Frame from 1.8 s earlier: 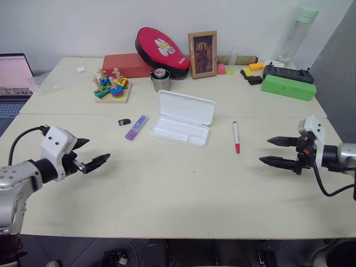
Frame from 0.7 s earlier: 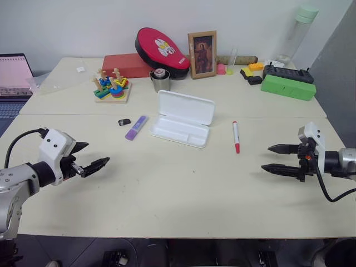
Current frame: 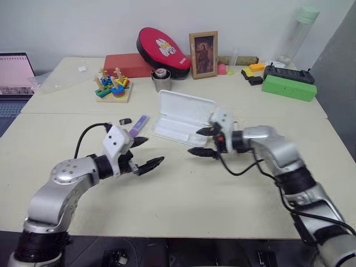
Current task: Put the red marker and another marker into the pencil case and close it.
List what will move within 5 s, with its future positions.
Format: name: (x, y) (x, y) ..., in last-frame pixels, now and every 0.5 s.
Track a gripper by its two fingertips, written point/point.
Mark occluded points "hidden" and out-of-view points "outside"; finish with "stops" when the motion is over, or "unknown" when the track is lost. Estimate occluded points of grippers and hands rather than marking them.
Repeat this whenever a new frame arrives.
white plastic pencil case: (182, 119) (183, 120) (184, 122) (177, 139) (172, 152) stops
red and white marker: (236, 137) (236, 137) (236, 137) (236, 137) (236, 137) (236, 137) (236, 137) (217, 144) (192, 152) (171, 160) (170, 163)
left gripper: (149, 139)/(165, 157) (155, 134)/(172, 152) (155, 134)/(172, 152) (157, 140)/(172, 160) (160, 144)/(175, 166) (187, 134)/(202, 157) (214, 125)/(229, 149) (187, 133)/(204, 154) (154, 144)/(172, 162) (128, 152)/(148, 168) (119, 140)/(141, 154)
right gripper: (196, 132)/(187, 151) (193, 141)/(187, 151) (190, 145)/(186, 149) (188, 159)/(186, 166) (187, 159)/(185, 173) (212, 150)/(207, 159) (238, 142)/(229, 146) (221, 147)/(215, 151) (198, 152)/(195, 157) (179, 156)/(179, 163) (175, 140)/(174, 158)

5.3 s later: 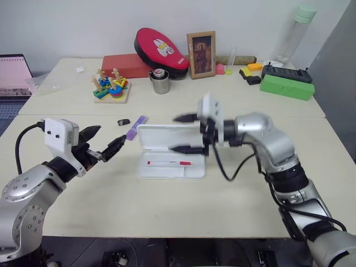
flat purple marker: (137, 127) (137, 127) (137, 127) (137, 127) (138, 127) (137, 120) (141, 129) (160, 170) stops
left gripper: (101, 126)/(126, 136) (106, 132)/(127, 139) (120, 134)/(138, 140) (126, 132)/(140, 137) (132, 131)/(140, 136) (130, 125)/(138, 129) (133, 132)/(140, 138) (149, 165)/(151, 178) (151, 162)/(152, 176) (150, 141)/(154, 162) (127, 101)/(144, 117)
right gripper: (172, 120)/(170, 149) (182, 72)/(167, 95) (183, 71)/(168, 95) (180, 76)/(166, 101) (181, 79)/(167, 104) (183, 79)/(170, 103) (192, 92)/(183, 119) (203, 126)/(200, 156) (203, 133)/(199, 163) (203, 123)/(197, 153) (197, 94)/(187, 123)

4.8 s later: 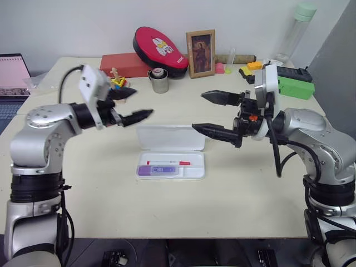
small black eraser: hidden (125, 122) (125, 122) (127, 122) (132, 121) (132, 121) (131, 121) (132, 121) (134, 116) (147, 107) (173, 141)
left gripper: (137, 91)/(154, 111) (111, 116)/(129, 127) (117, 120)/(135, 129) (121, 122)/(135, 129) (130, 125)/(137, 128) (127, 122)/(140, 124) (127, 120)/(146, 121) (129, 120)/(140, 120) (131, 115)/(138, 115) (144, 106)/(151, 107) (173, 138)/(178, 141)
right gripper: (201, 95)/(191, 126) (191, 91)/(180, 120) (193, 93)/(181, 120) (193, 93)/(181, 120) (193, 94)/(180, 121) (193, 95)/(181, 122) (194, 95)/(182, 122) (194, 95)/(182, 121) (197, 90)/(184, 116) (203, 95)/(193, 123) (209, 118)/(200, 146)

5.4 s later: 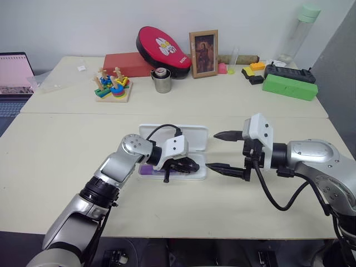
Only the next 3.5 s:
white plastic pencil case: (172, 152) (172, 152) (172, 152) (172, 152) (171, 157) (169, 164) stops
left gripper: (196, 164)/(199, 168) (198, 161)/(201, 172) (194, 140)/(201, 162) (153, 126)/(169, 145) (124, 122)/(146, 138) (130, 129)/(149, 149) (122, 130)/(142, 147) (105, 123)/(127, 132)
right gripper: (213, 136)/(205, 165) (213, 135)/(205, 164) (211, 108)/(199, 135) (194, 107)/(187, 120) (179, 127)/(177, 129) (176, 156)/(175, 158) (190, 148)/(187, 155) (211, 123)/(205, 137)

